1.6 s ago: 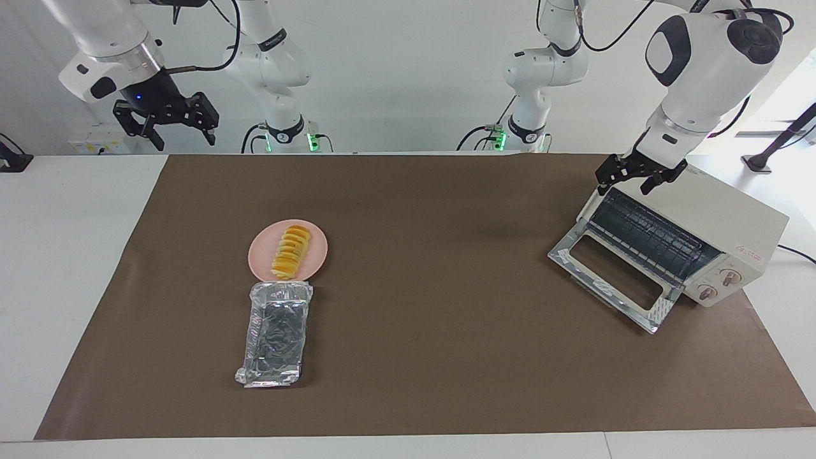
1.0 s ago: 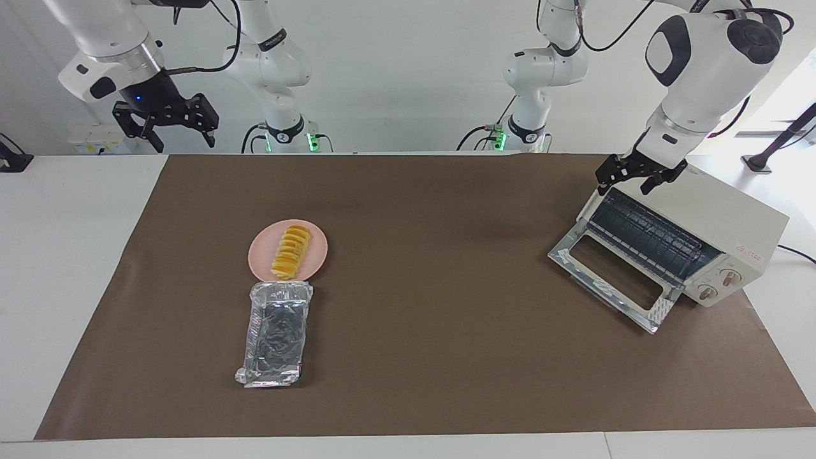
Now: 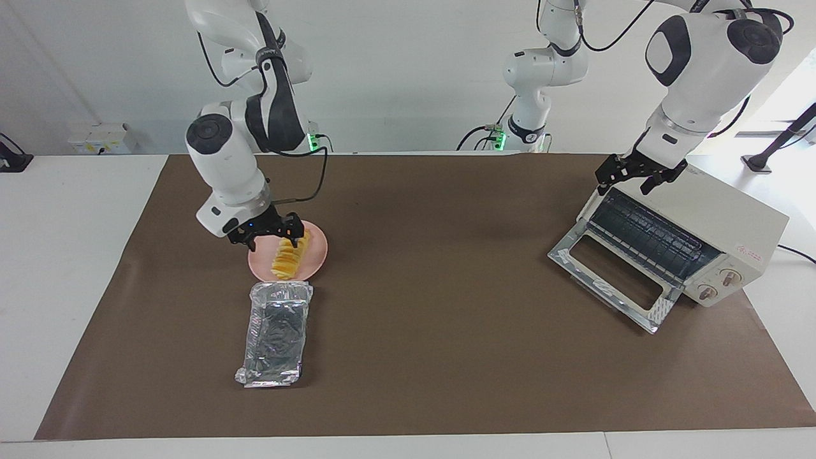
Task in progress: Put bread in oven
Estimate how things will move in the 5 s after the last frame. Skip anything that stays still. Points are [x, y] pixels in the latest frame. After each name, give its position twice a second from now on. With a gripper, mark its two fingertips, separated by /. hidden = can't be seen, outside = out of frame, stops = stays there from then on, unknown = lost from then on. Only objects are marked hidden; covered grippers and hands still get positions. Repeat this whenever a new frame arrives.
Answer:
yellow ridged bread loaf: [291, 251] [291, 251] [291, 251] [291, 251] [292, 249] [284, 247] [271, 266] [271, 304] [277, 330] [280, 340] [273, 340]
robot's right gripper: [254, 248]/[293, 245] [268, 258]/[304, 256] [275, 256]/[310, 253] [281, 257]/[305, 255] [290, 257]/[297, 256] [281, 249]/[286, 249] [265, 266]/[271, 265] [265, 318]/[271, 318] [272, 337]/[278, 335] [270, 343]/[289, 337] [234, 347]/[275, 338]

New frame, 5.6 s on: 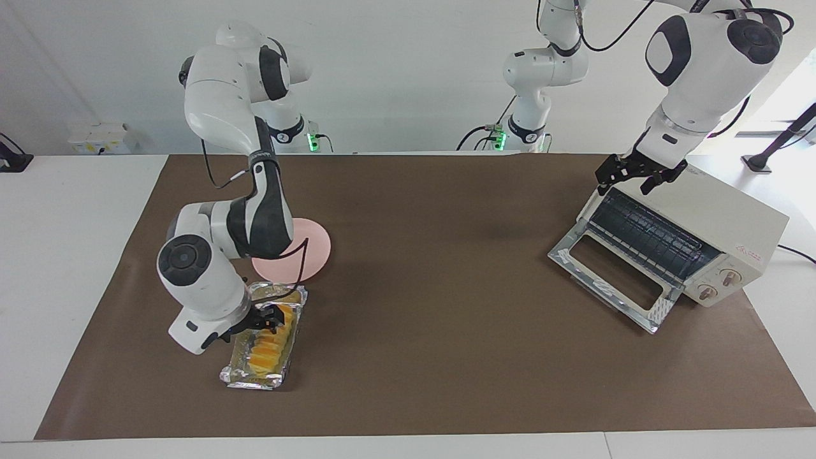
yellow ridged bread loaf: [270, 339] [270, 339] [270, 339] [270, 339] [272, 338] [316, 311] [393, 281] [440, 272] stops
aluminium foil tray: [265, 337] [265, 337] [265, 337] [265, 337] [267, 335] [313, 308] [394, 276] [442, 267] stops
robot's left gripper: [604, 192]/[644, 190] [604, 192]/[644, 190] [604, 192]/[644, 190] [604, 192]/[644, 190] [604, 192]/[644, 190] [604, 192]/[644, 190] [604, 192]/[644, 190] [604, 192]/[644, 190] [604, 192]/[644, 190] [590, 191]/[631, 191] [509, 187]/[550, 189]
robot's right gripper: [229, 338]/[271, 331] [204, 338]/[249, 333] [210, 346]/[242, 345] [225, 347]/[248, 348] [238, 346]/[239, 346] [265, 321]/[266, 321] [377, 284]/[378, 283] [419, 281]/[419, 281] [408, 282]/[424, 279] [335, 269]/[375, 269] [208, 257]/[251, 254]

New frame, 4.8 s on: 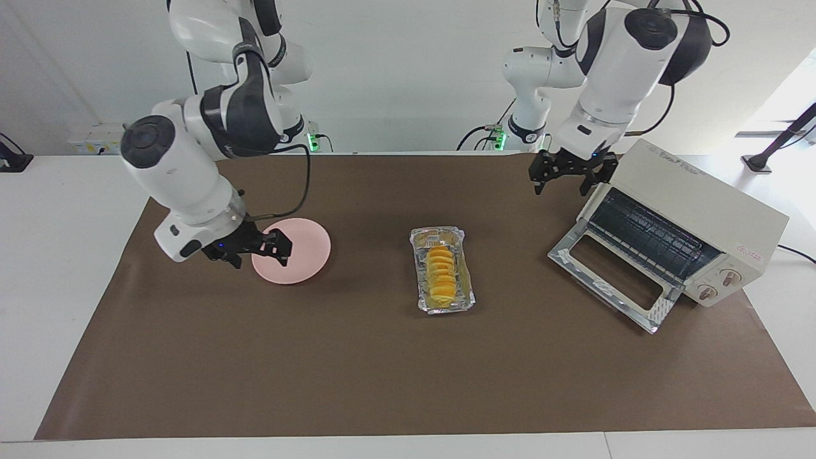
yellow ridged bread loaf: [441, 275] [441, 275] [441, 275] [441, 275] [441, 275] [441, 275] [441, 275] [441, 275] [443, 276] [461, 279] [539, 285]
aluminium foil tray: [442, 270] [442, 270] [442, 270] [442, 270] [442, 270] [442, 270] [442, 270] [442, 270] [444, 271] [463, 274] [543, 280]
robot's left gripper: [546, 192]/[588, 193] [455, 200]/[495, 201] [437, 215]/[477, 215] [427, 219]/[467, 220] [407, 238]/[444, 240] [401, 259]/[431, 261] [403, 267]/[431, 268] [405, 275]/[432, 275] [414, 276]/[422, 276] [433, 276]/[434, 276] [516, 292]/[516, 291]
robot's right gripper: [246, 266]/[288, 264] [161, 238]/[206, 233] [149, 185]/[196, 181] [153, 158]/[199, 156] [155, 155]/[200, 154] stops

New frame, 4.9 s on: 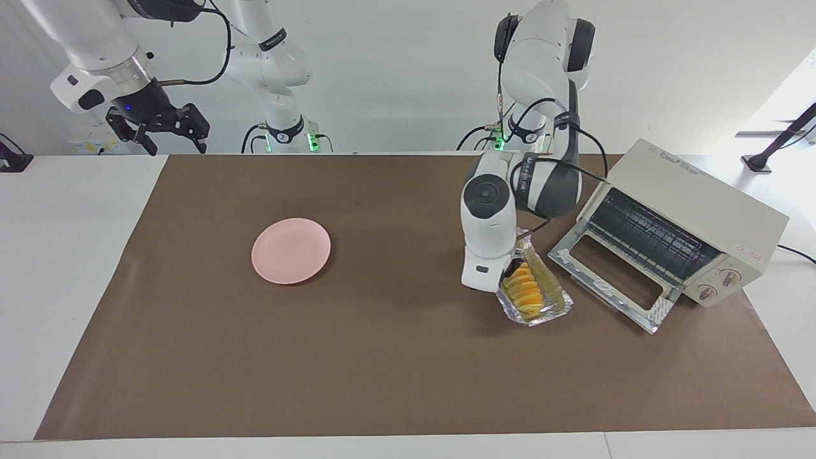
yellow ridged bread loaf: [520, 286] [594, 282] [615, 267] [631, 254] [640, 247] [649, 240] stops
aluminium foil tray: [524, 279] [598, 280] [619, 264] [635, 252] [644, 244] [652, 239] stops
robot's left gripper: [495, 288]/[496, 287] [578, 296]/[579, 296] [605, 281]/[605, 281] [616, 271]/[616, 271] [625, 265]/[626, 264] [640, 259]/[640, 258] [644, 251]/[645, 251] [639, 258]/[650, 242] [630, 270]/[653, 241] [626, 262]/[659, 243] [665, 227]/[706, 219]

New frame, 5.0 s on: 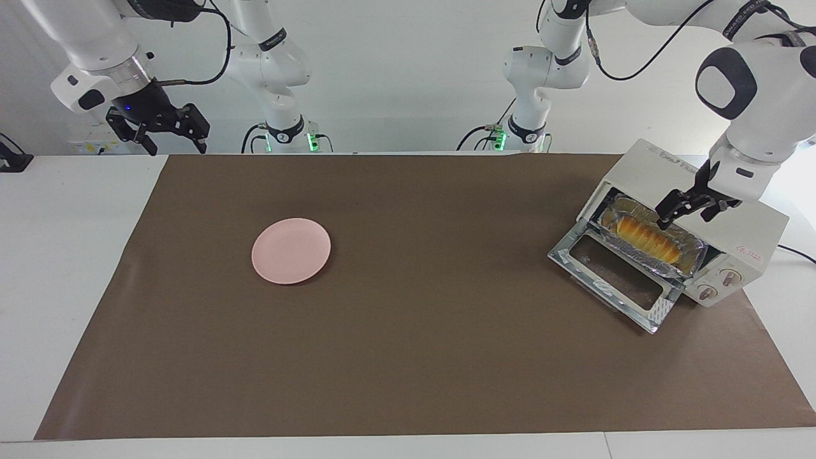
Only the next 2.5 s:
robot's left gripper: [665, 226]/[706, 218] [652, 208]/[695, 203] [609, 197]/[654, 198] [595, 191]/[638, 193] [589, 189]/[633, 191] [584, 188]/[626, 185]

